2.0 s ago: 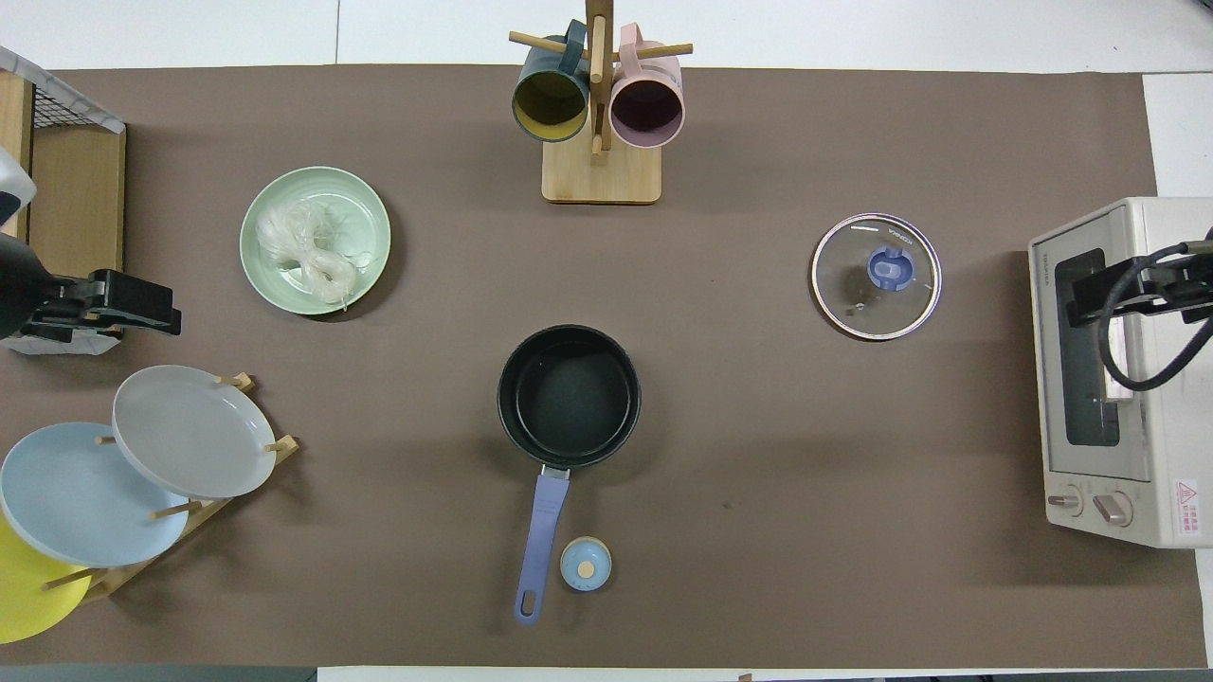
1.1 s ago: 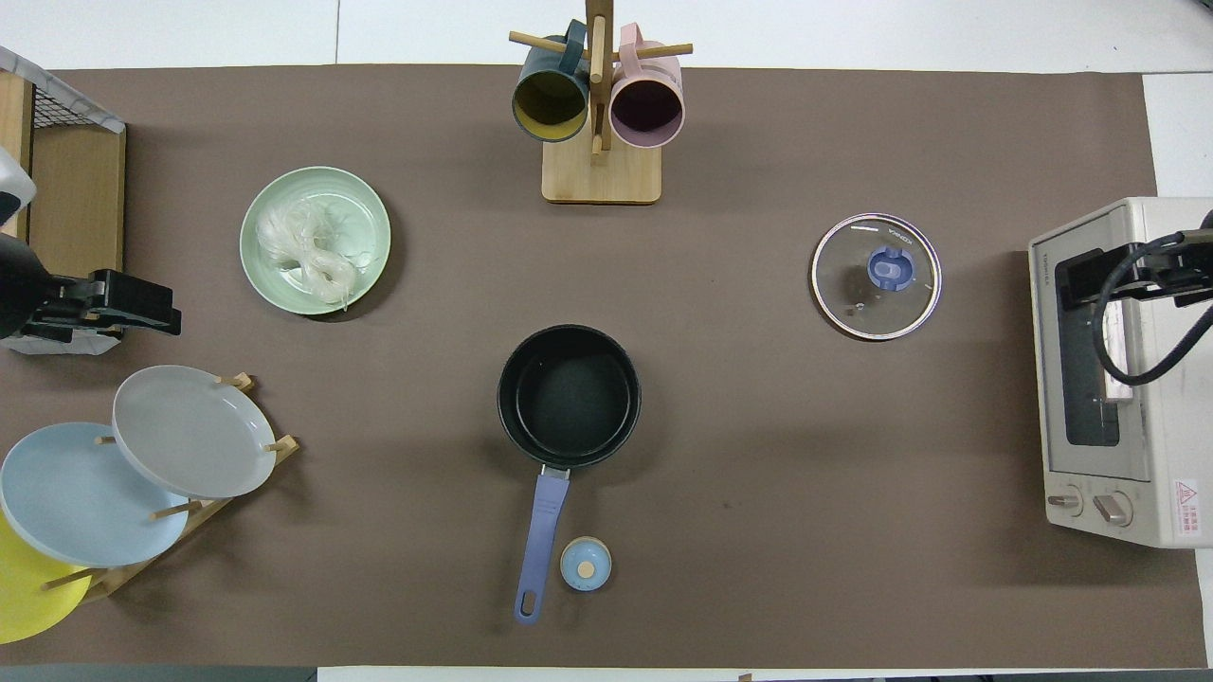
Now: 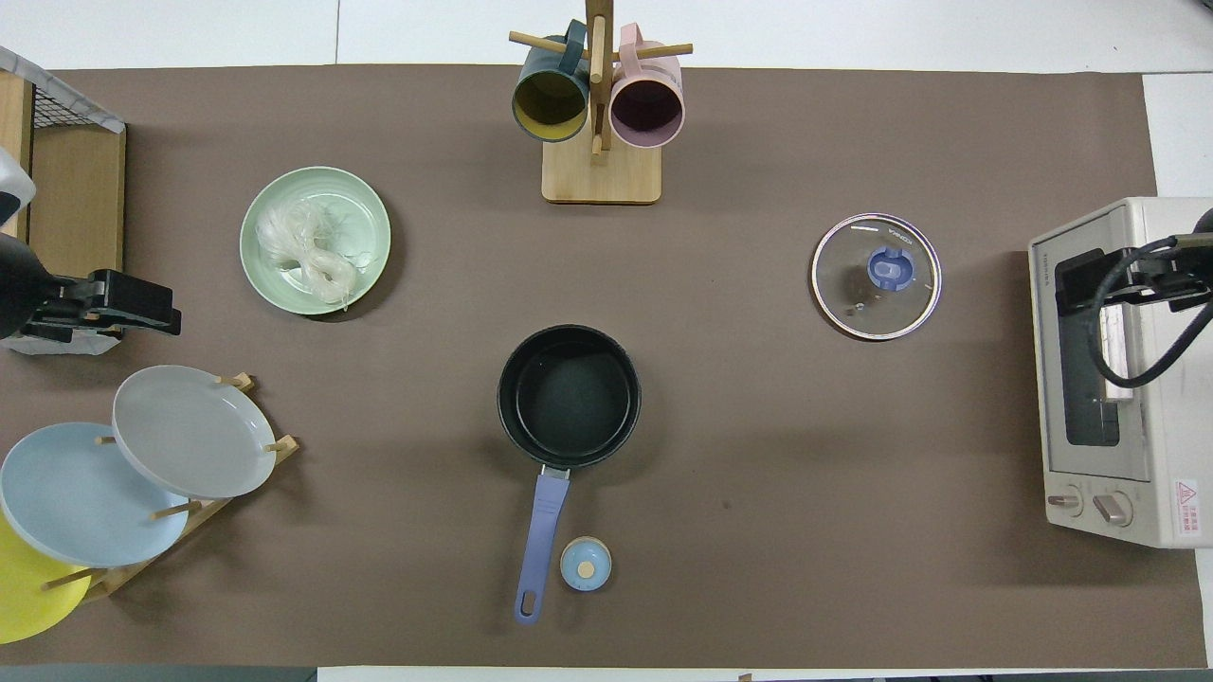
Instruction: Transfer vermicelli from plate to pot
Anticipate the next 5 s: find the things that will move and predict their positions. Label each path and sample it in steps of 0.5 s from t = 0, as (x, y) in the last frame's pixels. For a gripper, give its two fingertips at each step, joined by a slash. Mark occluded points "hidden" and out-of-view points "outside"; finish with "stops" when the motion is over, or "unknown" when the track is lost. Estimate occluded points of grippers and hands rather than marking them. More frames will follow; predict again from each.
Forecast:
robot's left gripper: (167, 320)/(64, 328) (167, 320)/(64, 328) (167, 320)/(64, 328) (167, 320)/(64, 328) (167, 320)/(64, 328) (162, 317)/(59, 326) (253, 254)/(171, 262) (313, 245)/(245, 255) (323, 233)/(261, 256) (317, 233)/(277, 252) (305, 224)/(291, 231)

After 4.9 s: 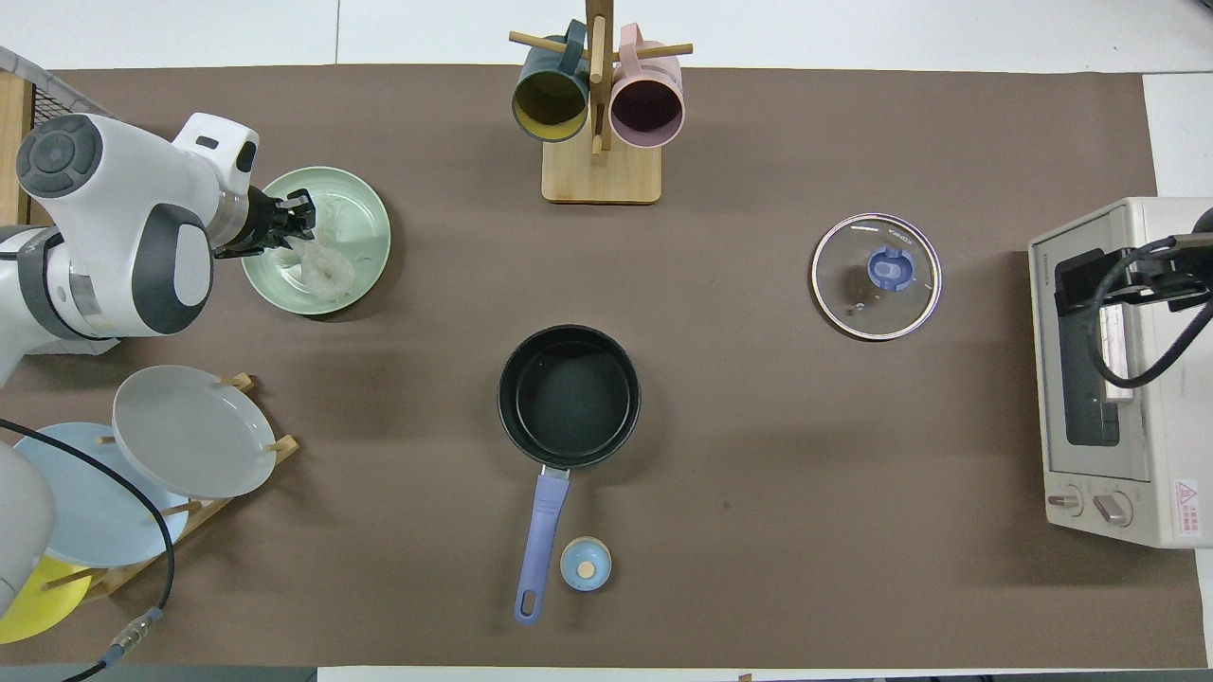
white vermicelli bundle: (311, 256) (325, 242) (436, 348) (538, 423) (567, 424) (572, 418) (568, 410) stops
robot's left gripper: (304, 230)/(290, 237) (312, 206)/(298, 212) (395, 301)/(378, 308) (540, 402)/(525, 407) (552, 388)/(539, 393) (566, 391)/(553, 395) (575, 384)/(536, 397) (480, 325)/(392, 357) (267, 319)/(164, 340) (228, 313)/(126, 326) (229, 305)/(128, 317)
robot's right gripper: (1171, 297)/(1065, 302) (1171, 297)/(1065, 302) (1171, 298)/(1065, 302) (1171, 298)/(1065, 302) (1171, 298)/(1065, 302) (1170, 298)/(1064, 303) (1158, 296)/(1054, 300) (1039, 276)/(950, 280) (959, 244)/(884, 249) (927, 254)/(859, 261) (919, 256)/(853, 266)

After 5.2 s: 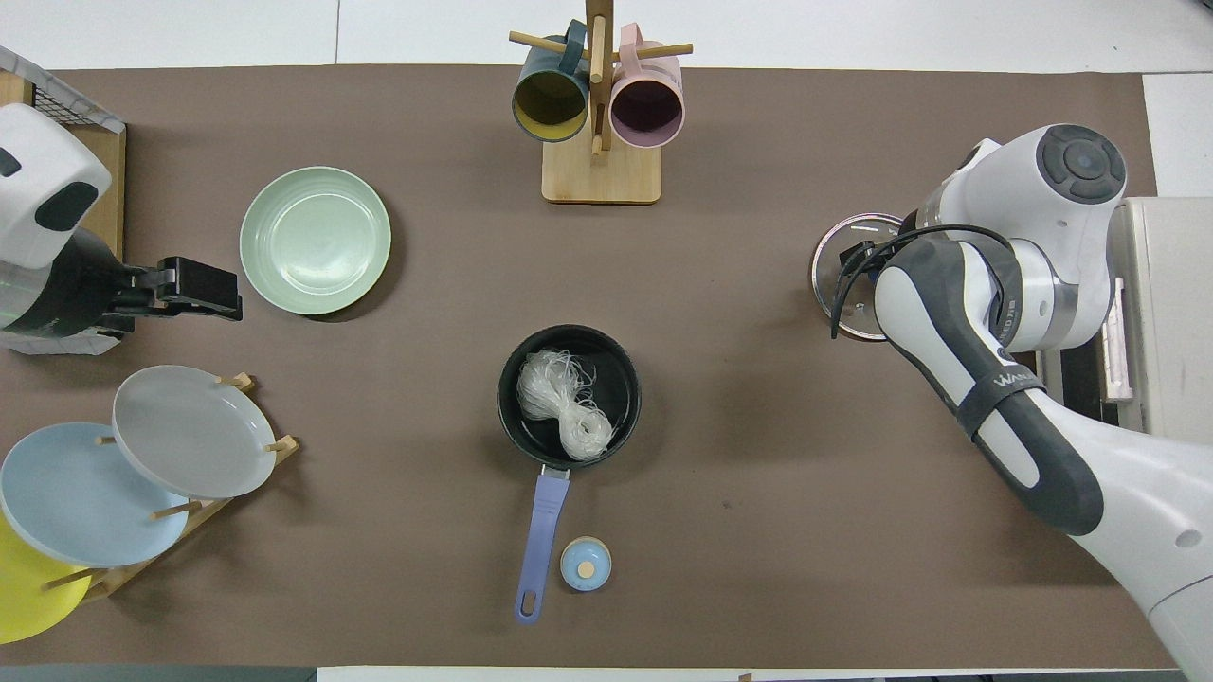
glass lid with blue knob: (876, 277) (876, 277) (877, 276) (880, 274) (881, 272) (872, 268) (826, 269) (697, 305) (617, 345) (585, 371) (570, 387)
robot's right gripper: (917, 257)/(852, 268) (915, 262)/(851, 275) (912, 263)/(855, 276) (902, 266)/(863, 275) (899, 266)/(865, 275) (900, 261)/(865, 270) (851, 258)/(815, 266) (725, 290)/(685, 289) (620, 346)/(580, 342) (594, 371)/(555, 367) (588, 380)/(549, 375)

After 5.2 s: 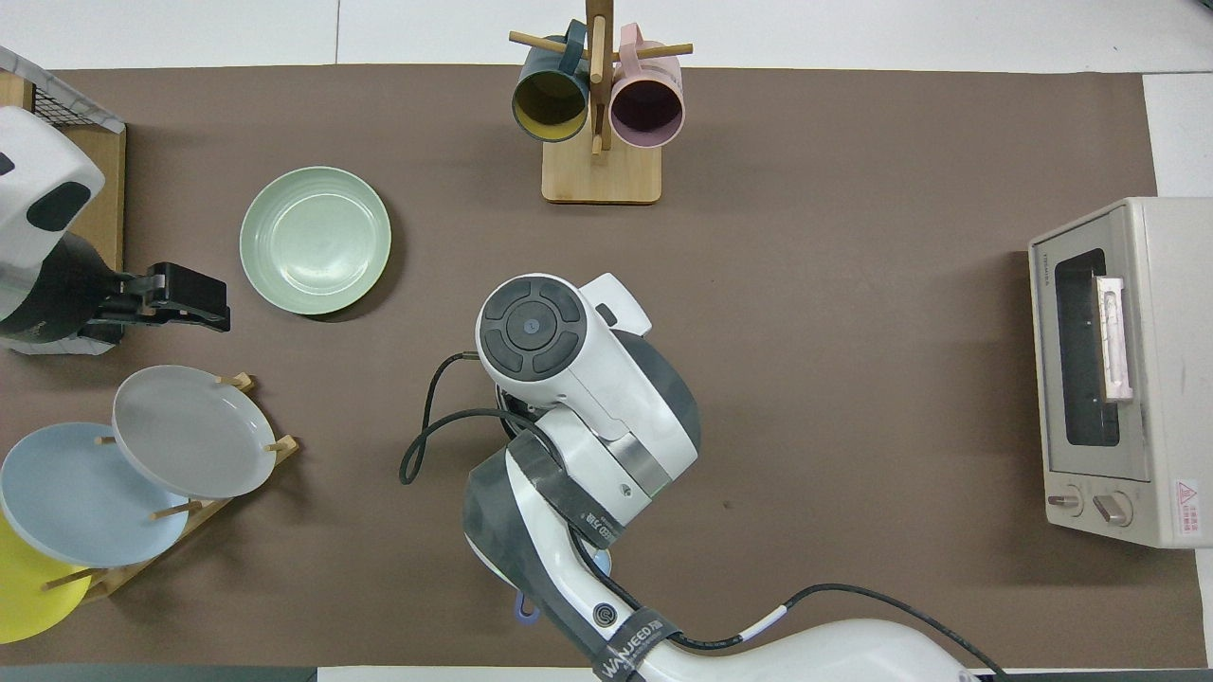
robot's right gripper: (588, 380)/(549, 376) (591, 383)/(552, 378) (589, 386)/(550, 380) (583, 393)/(544, 386) (587, 397)/(548, 391) (590, 398)/(548, 392) (606, 394)/(533, 381) (597, 391)/(524, 375) (595, 379)/(524, 357) (598, 378)/(527, 355) (606, 363)/(536, 338)

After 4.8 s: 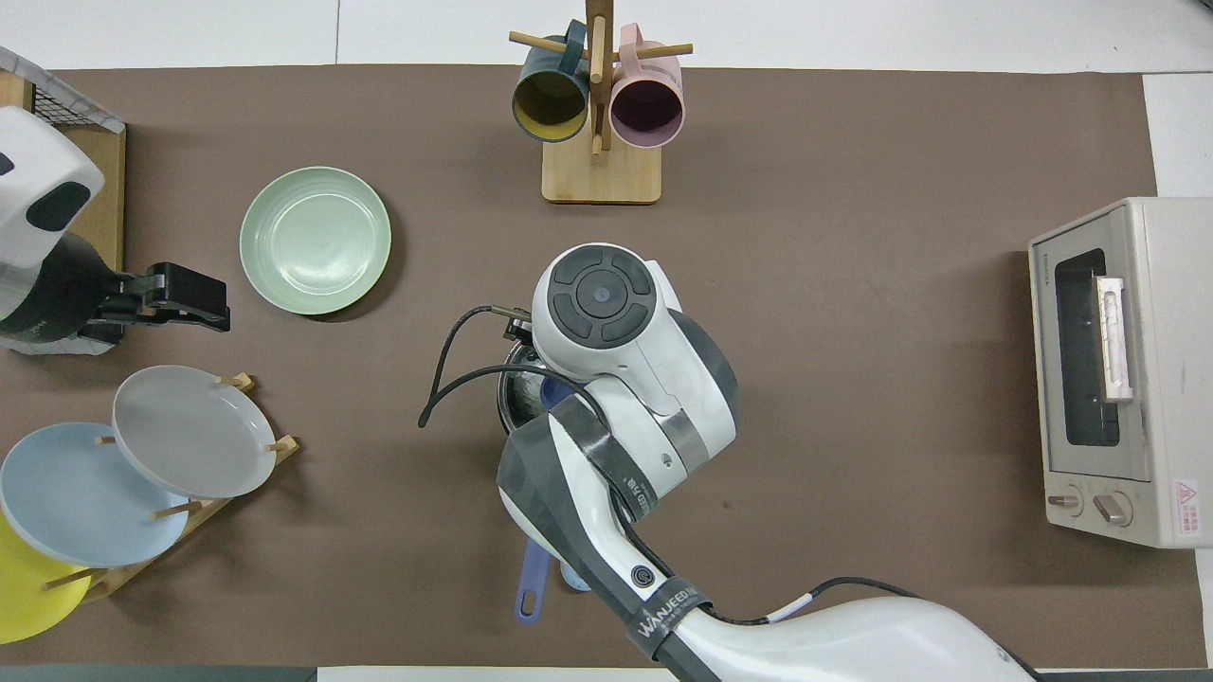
robot's right gripper: (608, 365)/(538, 340) (600, 363)/(531, 337) (599, 368)/(531, 342) (609, 368)/(536, 348) (593, 397)/(519, 388) (602, 397)/(529, 392) (606, 390)/(533, 386) (717, 336)/(632, 329) (896, 333)/(795, 331) (1086, 316)/(978, 317) (1111, 311)/(1005, 314)

